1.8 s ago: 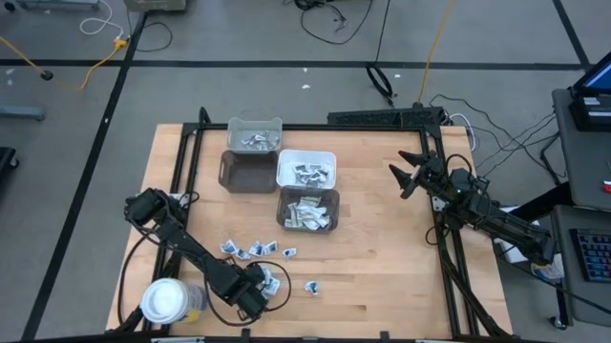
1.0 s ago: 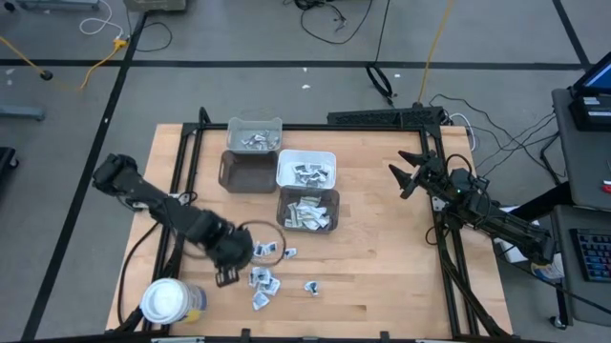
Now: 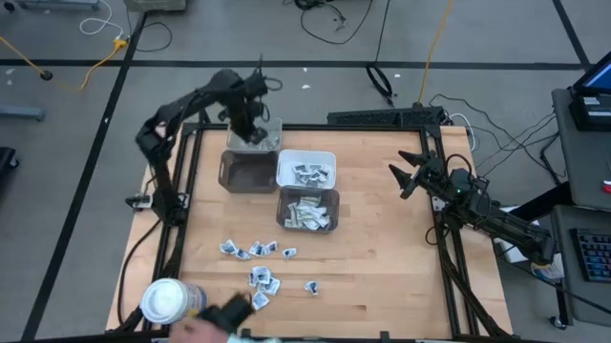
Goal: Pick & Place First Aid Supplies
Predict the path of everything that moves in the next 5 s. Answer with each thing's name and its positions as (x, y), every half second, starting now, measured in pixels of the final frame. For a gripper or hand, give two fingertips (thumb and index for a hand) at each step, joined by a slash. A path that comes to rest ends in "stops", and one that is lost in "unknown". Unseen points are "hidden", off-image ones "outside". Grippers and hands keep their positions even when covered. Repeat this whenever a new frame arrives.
human hand: (185, 341)/(169, 336) (206, 341)/(189, 323) (209, 341)/(192, 323) (200, 341)/(183, 333) outside outside outside outside outside outside outside
robot's left gripper: (248, 144)/(248, 144) (257, 138)/(257, 138) (257, 137)/(261, 140) (252, 132)/(265, 140) (243, 145)/(256, 156) (241, 193)/(252, 208) (256, 249)/(263, 269) (252, 287)/(262, 306) (265, 297)/(275, 316) (272, 284)/(283, 302) (268, 280)/(284, 295)

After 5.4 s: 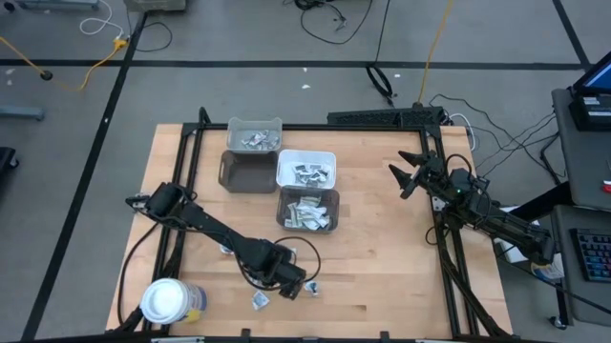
human hand: outside outside outside outside outside outside outside outside (185, 341)/(169, 334) (196, 341)/(177, 328) (206, 341)/(186, 322)
robot's left gripper: (268, 280)/(286, 291) (269, 281)/(288, 289) (269, 283)/(284, 290) (280, 289)/(281, 290) (273, 284)/(273, 284) (245, 262)/(245, 262) (245, 230)/(245, 230) (247, 169)/(247, 169) (254, 133)/(254, 133) (262, 138)/(262, 139) (254, 133)/(265, 139)

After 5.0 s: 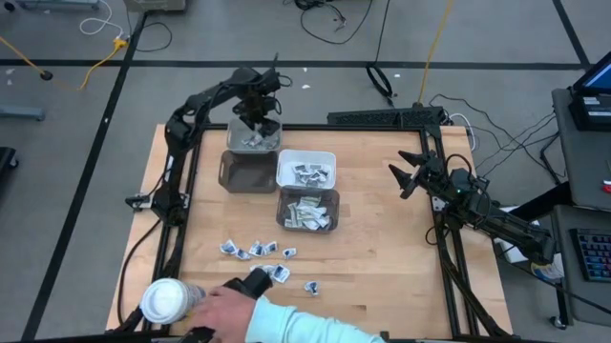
human hand: (206, 341)/(186, 322) (207, 341)/(192, 338) outside outside outside outside outside outside outside outside outside
robot's left gripper: (254, 133)/(265, 139) (252, 147)/(264, 157) (234, 204)/(245, 216) (229, 234)/(230, 252) (237, 243)/(233, 260) (243, 252)/(240, 267) (242, 259)/(242, 260) (234, 251)/(234, 252) (238, 216)/(238, 217) (254, 171)/(254, 171) (266, 170)/(266, 170)

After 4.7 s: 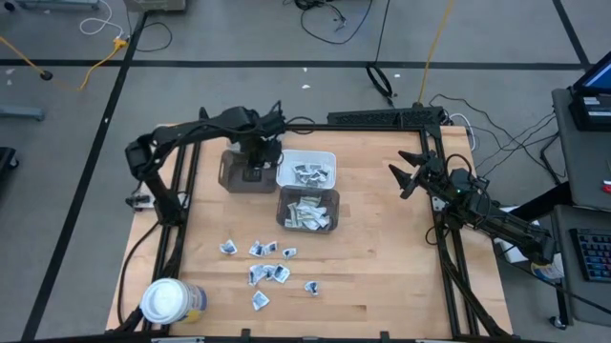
white and blue wipe packet: (228, 248) (228, 248) (228, 248) (228, 248) (228, 248) (228, 248) (228, 248) hidden hidden hidden (221, 215)
robot's left gripper: (260, 167)/(260, 167) (265, 172)/(265, 172) (264, 164)/(265, 173) (251, 159)/(265, 169) (238, 185)/(256, 189) (219, 218)/(238, 224) (209, 242)/(228, 248) (210, 245)/(227, 250) (217, 248)/(218, 248) (219, 242)/(219, 242) (216, 220)/(216, 220)

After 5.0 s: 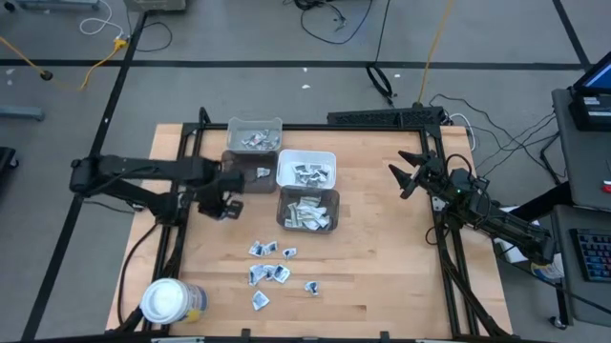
white and blue wipe packet: (221, 215) (238, 178) (249, 170) (249, 174) hidden hidden (249, 175) stops
robot's left gripper: (216, 220)/(216, 220) (232, 182)/(232, 182) (243, 172)/(243, 172) (246, 172)/(250, 173) (240, 169)/(256, 174) (239, 188)/(255, 195) (242, 226)/(258, 235) (235, 261)/(253, 266) (244, 274)/(261, 279) (242, 282)/(256, 287) (251, 287)/(251, 287)

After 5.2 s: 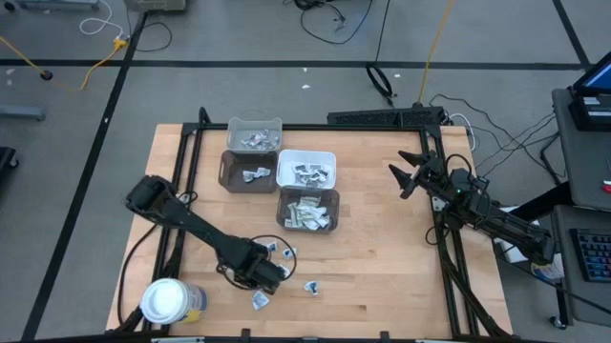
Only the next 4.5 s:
robot's left gripper: (250, 285)/(250, 285) (232, 258)/(232, 258) (245, 213)/(245, 213) (240, 172)/(240, 172) (242, 174)/(242, 174) (241, 174)/(249, 178) (235, 176)/(250, 181) (243, 175)/(256, 180) (247, 222)/(260, 231) (232, 275)/(245, 285)

